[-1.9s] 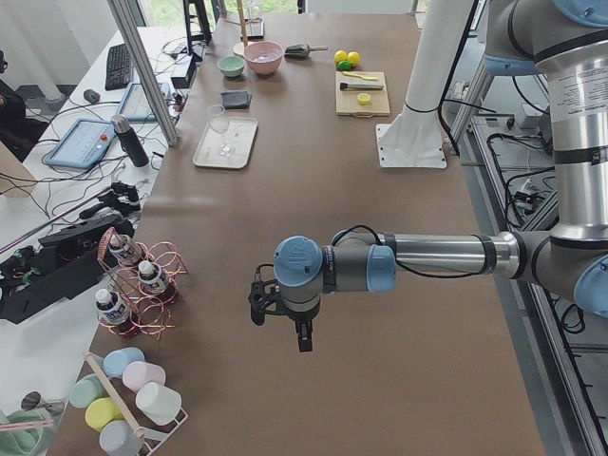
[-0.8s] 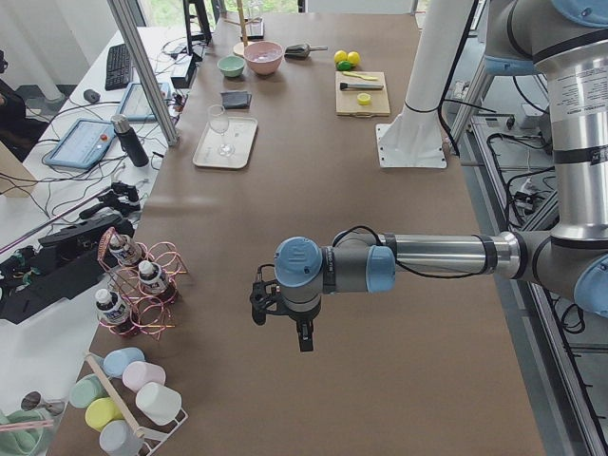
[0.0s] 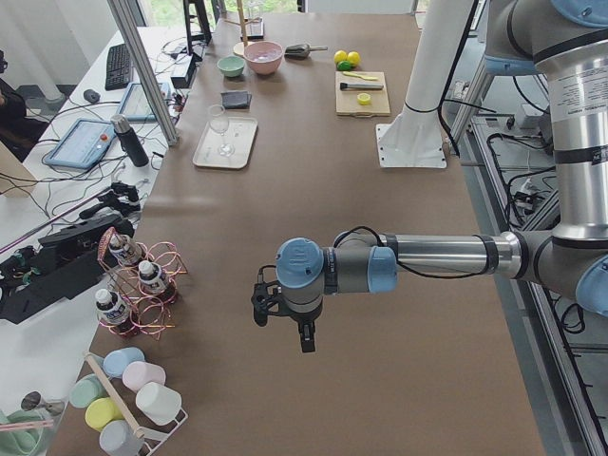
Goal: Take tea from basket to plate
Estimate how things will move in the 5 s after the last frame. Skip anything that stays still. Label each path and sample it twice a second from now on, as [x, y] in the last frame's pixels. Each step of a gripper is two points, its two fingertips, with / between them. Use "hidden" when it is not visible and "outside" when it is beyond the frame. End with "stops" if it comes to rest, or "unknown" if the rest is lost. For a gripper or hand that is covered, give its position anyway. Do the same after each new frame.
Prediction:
copper wire basket: [143, 285] [143, 285] [143, 285] [143, 285] [143, 285] [143, 285] [143, 285] [143, 285] [143, 285] [144, 283] [153, 266]
tea bottle with white cap: [128, 254] [128, 254] [128, 254] [128, 254] [128, 254] [128, 254] [128, 254] [128, 254] [128, 254] [129, 252] [137, 233]
tea bottle with white cap: [158, 282] [158, 282] [158, 282] [158, 282] [158, 282] [158, 282] [158, 282] [158, 282] [158, 282] [159, 280] [169, 261]
tea bottle with white cap: [117, 313] [117, 313] [117, 313] [117, 313] [117, 313] [117, 313] [117, 313] [117, 313] [117, 313] [118, 311] [126, 293]
robot's left gripper: [308, 344]/[306, 308] [308, 344]/[305, 308] [301, 333]/[291, 299] [261, 301]/[235, 278] [206, 278]/[171, 266] [159, 276]/[119, 269] [143, 267]/[103, 258] [127, 253]/[87, 243] [126, 250]/[89, 240] [110, 248]/[101, 245] [119, 220]/[109, 217]
robot's right gripper: [309, 28]/[310, 20] [308, 27]/[309, 20] [306, 27]/[306, 21] [300, 34]/[299, 31] [297, 52]/[288, 50] [301, 63]/[287, 61] [303, 65]/[286, 63] [309, 73]/[291, 70] stops

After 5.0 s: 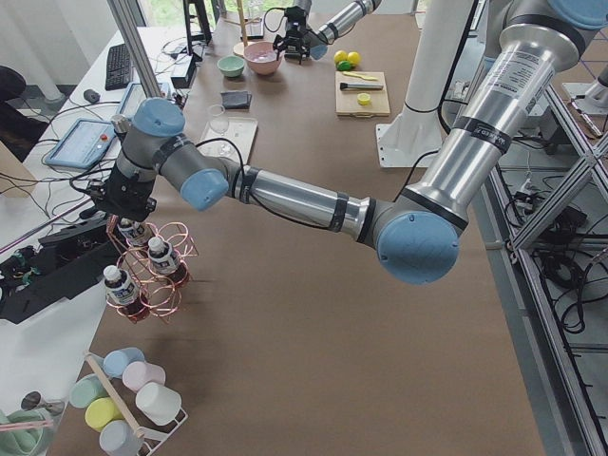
copper wire basket: [152, 267] [214, 215] [277, 164] [311, 131] [315, 125] [315, 127] [313, 127] stops
tea bottle with white cap: [136, 234] [199, 187] [263, 139] [298, 109] [303, 104] [302, 108] [299, 107] stops
tea bottle with white cap: [168, 261] [228, 210] [288, 159] [321, 127] [325, 119] [324, 121] [322, 121] stops
tea bottle with white cap: [125, 294] [192, 238] [259, 182] [296, 146] [301, 137] [301, 139] [299, 139] stops
robot's left gripper: [118, 220]/[108, 217] [192, 147]/[184, 144] [279, 99]/[273, 97] [314, 84]/[308, 82] [312, 77]/[307, 75] [309, 79]/[304, 77] [307, 80]/[302, 77] stops
robot's right gripper: [308, 75]/[288, 71] [307, 70]/[287, 66] [308, 67]/[288, 64] [310, 66]/[290, 63] [310, 66]/[290, 63] [311, 68]/[291, 65] [316, 73]/[296, 70] [322, 80]/[301, 79] [320, 85]/[299, 84] [316, 93]/[295, 92] [315, 99]/[294, 98]

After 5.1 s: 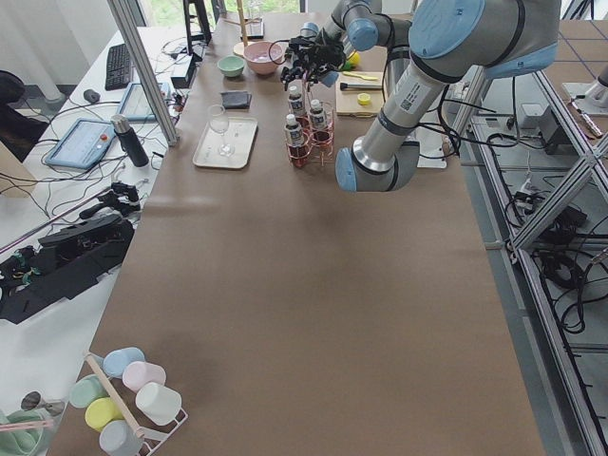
copper wire basket: [310, 127] [310, 127] [310, 127] [310, 127] [308, 126] [302, 124] [297, 122] [284, 131] [256, 161] [228, 192] [211, 222]
tea bottle with white cap: [296, 107] [298, 107] [299, 107] [298, 102] [289, 92] [270, 80] [250, 67] [237, 59] hidden hidden hidden
tea bottle with white cap: [318, 123] [319, 123] [319, 123] [319, 123] [317, 122] [312, 121] [307, 120] [294, 129] [266, 160] [237, 190] [221, 219]
tea bottle with white cap: [295, 141] [296, 141] [296, 141] [296, 141] [294, 140] [288, 138] [281, 136] [267, 146] [236, 180] [204, 214] [185, 245]
robot's left gripper: [305, 82]/[300, 80] [305, 83]/[300, 80] [305, 83]/[300, 80] [305, 83]/[300, 80] [305, 83]/[300, 81] [305, 84]/[300, 82] [300, 81]/[295, 78] [293, 82]/[288, 79] [270, 99]/[264, 96] [216, 142]/[209, 139] [166, 204]/[157, 201]
robot's right gripper: [316, 101]/[295, 100] [315, 104]/[298, 103] [312, 105]/[302, 105] [309, 103]/[302, 103] [304, 90]/[297, 89] [296, 62]/[288, 62] [266, 46]/[259, 44] [234, 57]/[228, 55] [229, 82]/[224, 79] [235, 96]/[230, 93] [237, 99]/[232, 96]

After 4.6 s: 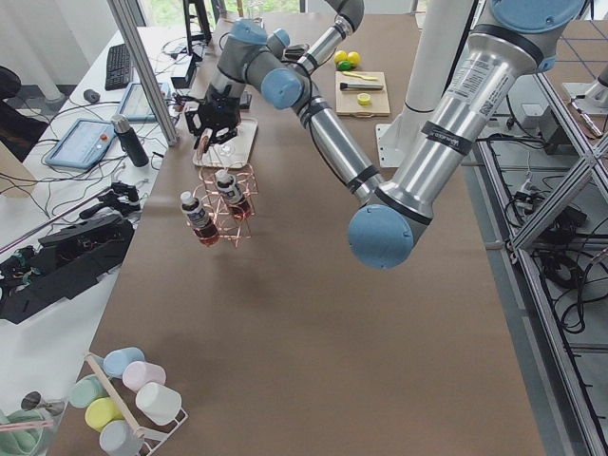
copper wire basket: [223, 197] [209, 226] [195, 256] [180, 285] stops
tea bottle with white cap: [233, 195] [218, 224] [204, 253] [190, 283] stops
tea bottle with white cap: [199, 219] [182, 250] [165, 281] [148, 312] stops
robot's left gripper: [205, 153]/[197, 149] [163, 213]/[154, 210] [154, 249]/[144, 246] [157, 252]/[141, 246] [189, 254]/[153, 239] [244, 291]/[217, 266] [274, 327]/[266, 291] [281, 323]/[277, 289] [279, 337]/[279, 302] [278, 332]/[281, 298] [276, 331]/[286, 297]
robot's right gripper: [235, 97]/[231, 93] [237, 99]/[233, 96] [239, 102]/[235, 99] [240, 103]/[235, 100] [244, 98]/[231, 89] [237, 77]/[222, 69] [252, 73]/[240, 68] [288, 63]/[283, 60] [309, 58]/[311, 55] [317, 51]/[320, 47] [321, 38]/[322, 31]

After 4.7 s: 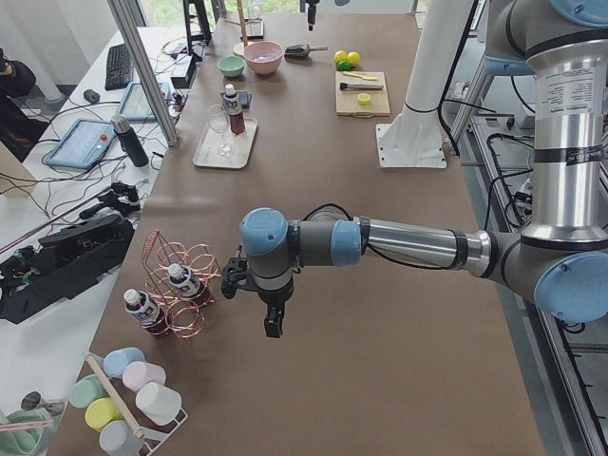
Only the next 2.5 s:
robot's left gripper: [278, 333]/[284, 299] [276, 328]/[286, 295] [286, 327]/[294, 293] [288, 329]/[295, 294] stops
robot's right gripper: [319, 46]/[321, 41] [322, 33]/[323, 26] [323, 30]/[323, 22] stops

